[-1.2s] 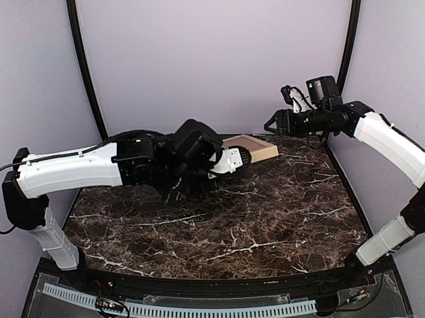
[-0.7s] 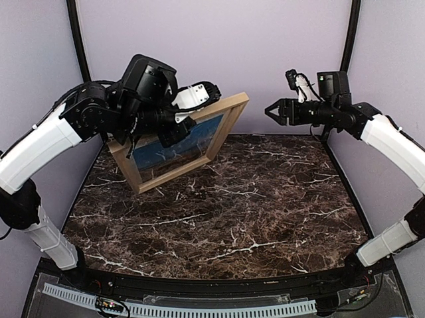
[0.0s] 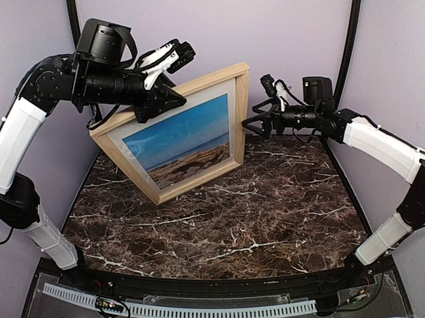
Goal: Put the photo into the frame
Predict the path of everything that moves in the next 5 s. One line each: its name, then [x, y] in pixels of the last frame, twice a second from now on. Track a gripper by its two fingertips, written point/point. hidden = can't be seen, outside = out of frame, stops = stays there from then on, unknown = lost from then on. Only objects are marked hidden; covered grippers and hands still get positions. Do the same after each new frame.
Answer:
wooden picture frame with beach photo: [181, 141] [183, 149] [182, 147] [184, 150] [192, 154] [203, 158] [209, 172] [214, 182] [216, 184] stops
robot's left gripper: [179, 88]/[184, 97] [179, 94]/[183, 102] [171, 92]/[175, 99] [169, 77]/[178, 89] [135, 47]/[156, 59] [117, 64]/[140, 73] [152, 113]/[171, 125] [161, 132]/[180, 144] [164, 137]/[182, 149] [165, 143]/[184, 155] [159, 162]/[178, 166]
robot's right gripper: [242, 123]/[253, 109] [233, 123]/[235, 112] [232, 120]/[232, 114] [237, 121]/[238, 115] [241, 129]/[242, 125] [247, 132]/[249, 132] [254, 152]/[257, 156] [255, 165]/[257, 169] [257, 169]/[259, 173] [263, 159]/[270, 168] [264, 159]/[278, 164]

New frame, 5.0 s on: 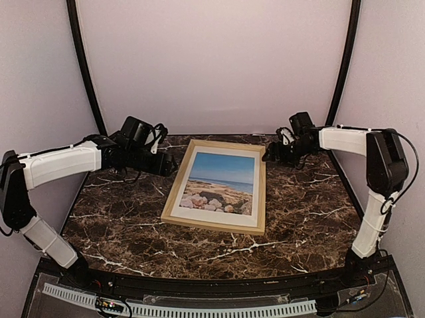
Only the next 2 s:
robot's left gripper: [158, 163]/[176, 167] [133, 158]/[154, 158] [109, 148]/[133, 146] [106, 150]/[130, 147] [105, 149]/[130, 146]
robot's right gripper: [264, 159]/[278, 163] [281, 153]/[301, 154] [294, 150]/[316, 150] [297, 149]/[319, 149] [298, 146]/[322, 146]

